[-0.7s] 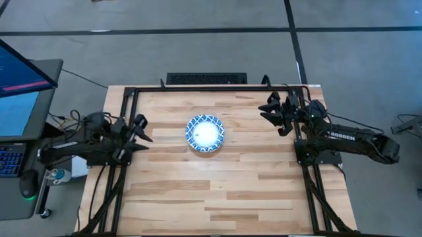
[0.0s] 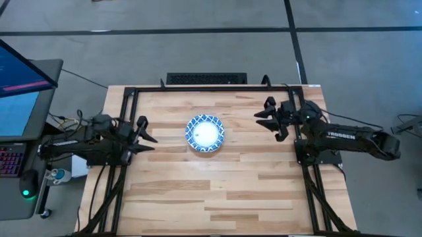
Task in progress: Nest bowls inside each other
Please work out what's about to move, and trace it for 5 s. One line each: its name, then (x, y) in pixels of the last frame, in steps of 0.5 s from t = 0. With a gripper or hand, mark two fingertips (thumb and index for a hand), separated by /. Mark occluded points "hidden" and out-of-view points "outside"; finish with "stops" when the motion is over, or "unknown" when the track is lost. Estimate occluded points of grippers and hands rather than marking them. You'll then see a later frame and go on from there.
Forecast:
robot's left gripper: (158, 143)/(155, 149) (159, 142)/(157, 148) (159, 142)/(157, 148) (159, 142)/(157, 148) (159, 142)/(157, 147) (159, 142)/(157, 147) (159, 141)/(157, 147) (157, 139)/(154, 145) (150, 138)/(147, 144) (148, 133)/(146, 139) (149, 134)/(147, 140)
robot's right gripper: (256, 121)/(254, 115) (251, 134)/(248, 128) (250, 136)/(248, 130) (249, 139)/(247, 134) (258, 142)/(256, 137) (268, 146)/(265, 139) (275, 145)/(271, 139) stops

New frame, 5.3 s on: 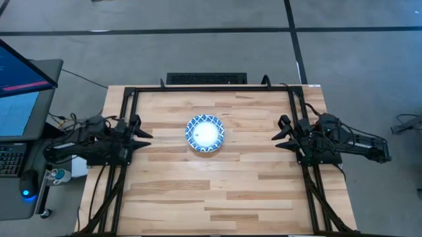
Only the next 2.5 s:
human hand: outside outside outside (1, 188)/(14, 184) (11, 183)/(24, 179) (13, 182)/(26, 178)

